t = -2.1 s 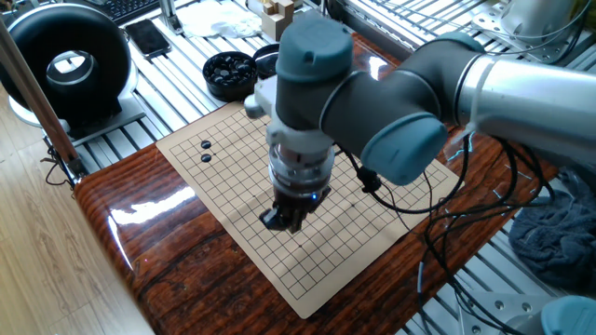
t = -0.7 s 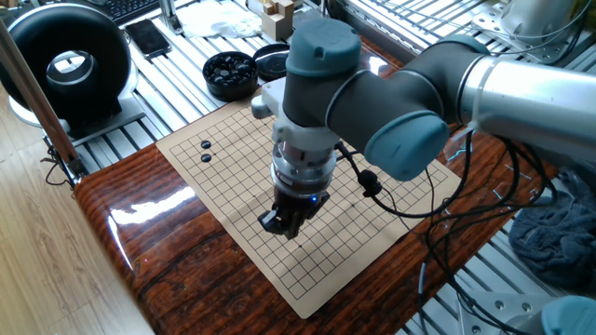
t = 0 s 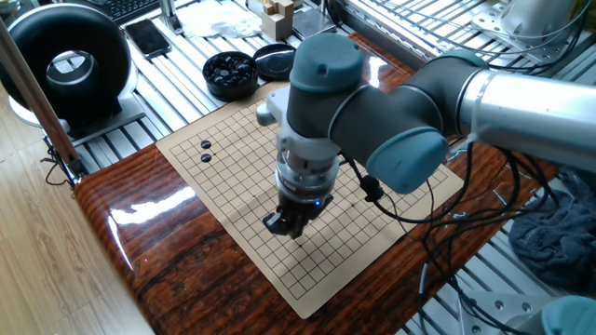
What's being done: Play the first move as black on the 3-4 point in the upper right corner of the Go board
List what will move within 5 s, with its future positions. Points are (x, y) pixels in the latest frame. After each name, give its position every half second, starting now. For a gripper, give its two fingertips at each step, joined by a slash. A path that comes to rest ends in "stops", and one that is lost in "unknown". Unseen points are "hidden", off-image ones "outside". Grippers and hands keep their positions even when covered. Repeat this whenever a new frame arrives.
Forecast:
black Go stone: (294, 235) (302, 232) (305, 233) (308, 234) (303, 240) (300, 242) (296, 245) (293, 250) (300, 253) (298, 247) (295, 244)
gripper: (293, 234)/(294, 234) (301, 229)/(302, 229) (306, 229)/(307, 229) (308, 233)/(309, 233) (304, 239)/(305, 239) (299, 240)/(299, 240) (295, 243)/(296, 242) (294, 248)/(294, 248) (301, 250)/(301, 250) (297, 245)/(298, 245) (294, 242)/(295, 242)

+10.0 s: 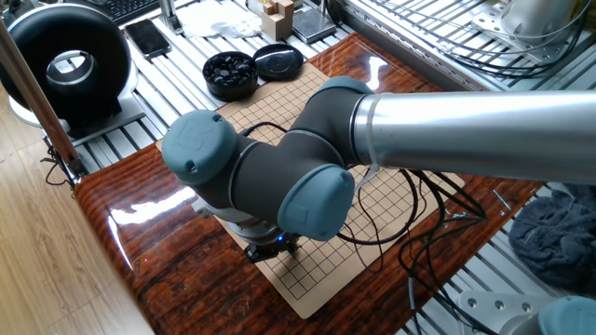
gripper: (291, 249)/(295, 246) (289, 249)/(298, 242) (285, 251)/(297, 242) (279, 252)/(291, 243) (277, 252)/(288, 243) (280, 254)/(295, 243) (281, 255)/(296, 243) (284, 253)/(299, 241) (279, 254)/(297, 240) (280, 253)/(300, 238) (285, 247)/(303, 234)

